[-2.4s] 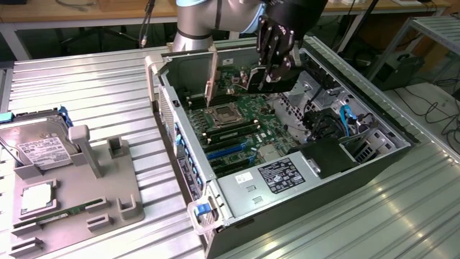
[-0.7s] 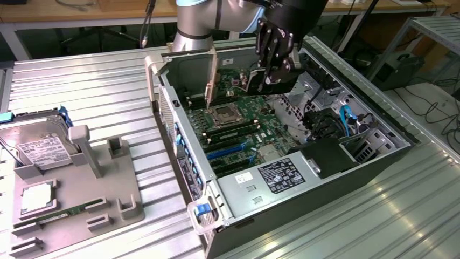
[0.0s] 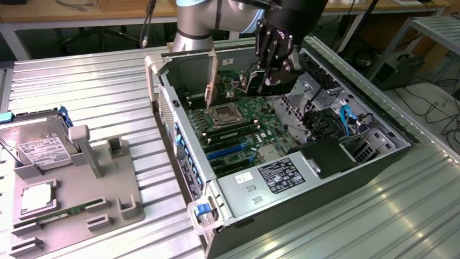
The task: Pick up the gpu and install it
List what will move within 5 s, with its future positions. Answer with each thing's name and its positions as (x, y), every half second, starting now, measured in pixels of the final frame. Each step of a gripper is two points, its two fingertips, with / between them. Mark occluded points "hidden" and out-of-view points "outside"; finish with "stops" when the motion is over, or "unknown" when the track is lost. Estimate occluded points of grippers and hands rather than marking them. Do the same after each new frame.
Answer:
green graphics card: (252, 83) (252, 84) (252, 85) (252, 87) (252, 88) (253, 91) (254, 94) (253, 96) (252, 99) stops
gripper: (260, 84)/(264, 91) (260, 85)/(263, 91) (259, 85)/(263, 92) (259, 85)/(263, 92) (258, 86)/(263, 93) (257, 90)/(262, 96) (255, 92)/(261, 99) (254, 94)/(260, 101) (253, 98)/(258, 104) (252, 101)/(257, 107) (252, 102)/(256, 109)

